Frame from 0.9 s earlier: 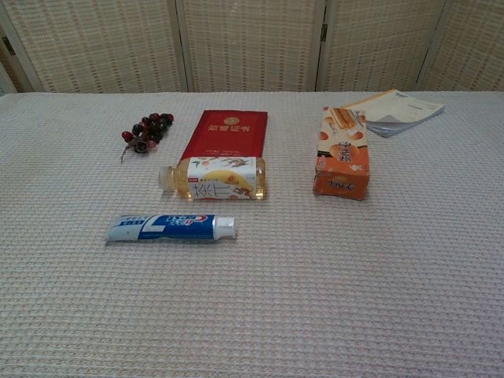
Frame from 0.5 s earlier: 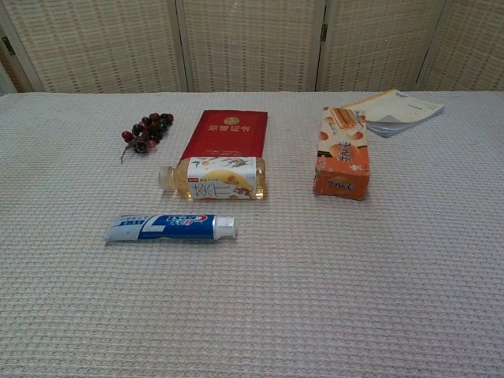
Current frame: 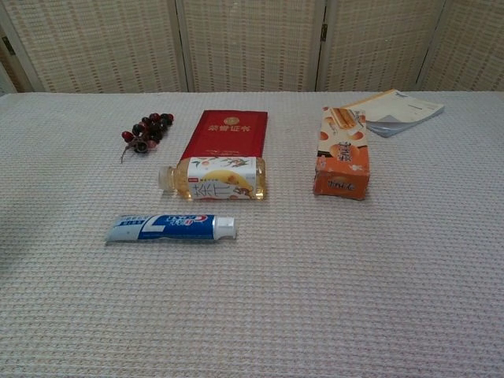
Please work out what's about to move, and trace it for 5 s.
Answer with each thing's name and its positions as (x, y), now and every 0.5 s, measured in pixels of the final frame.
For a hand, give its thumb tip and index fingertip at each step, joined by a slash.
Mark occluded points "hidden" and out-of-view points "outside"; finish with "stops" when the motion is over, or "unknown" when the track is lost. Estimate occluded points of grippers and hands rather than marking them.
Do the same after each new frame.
blue and white toothpaste tube: (172, 228) (172, 228) (172, 228) (173, 233) (174, 240) (172, 237) (173, 202) (189, 137) (223, 85) (233, 83) (235, 81)
left robot hand: outside (80, 209)/(115, 158) (106, 236)/(149, 193) (125, 255)/(171, 218) (144, 256)/(175, 226) (162, 249)/(173, 224) (163, 216)/(169, 190) (180, 155)/(184, 122) (207, 107)/(211, 66) (217, 106)/(220, 64) (220, 105)/(223, 62)
right robot hand: outside outside outside outside outside outside outside outside (418, 73)/(461, 0) (362, 65)/(402, 0) (334, 61)/(371, 0)

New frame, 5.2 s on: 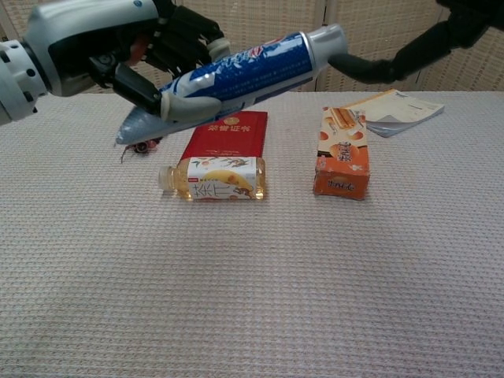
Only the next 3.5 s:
blue and white toothpaste tube: (234, 81) (229, 80) (230, 91) (229, 106) (213, 121) (183, 162) (185, 207) (189, 222)
left robot hand: (220, 105)/(222, 61) (216, 104)/(218, 60) (216, 117)/(219, 70) (216, 131)/(221, 83) (202, 144)/(208, 101) (175, 178)/(182, 145) (172, 205)/(194, 183) (109, 166)/(140, 136)
right robot hand: (330, 60)/(366, 0) (328, 52)/(366, 0) (336, 34)/(374, 0) (334, 28)/(371, 0) (362, 26)/(402, 0) (421, 12)/(461, 0) outside outside

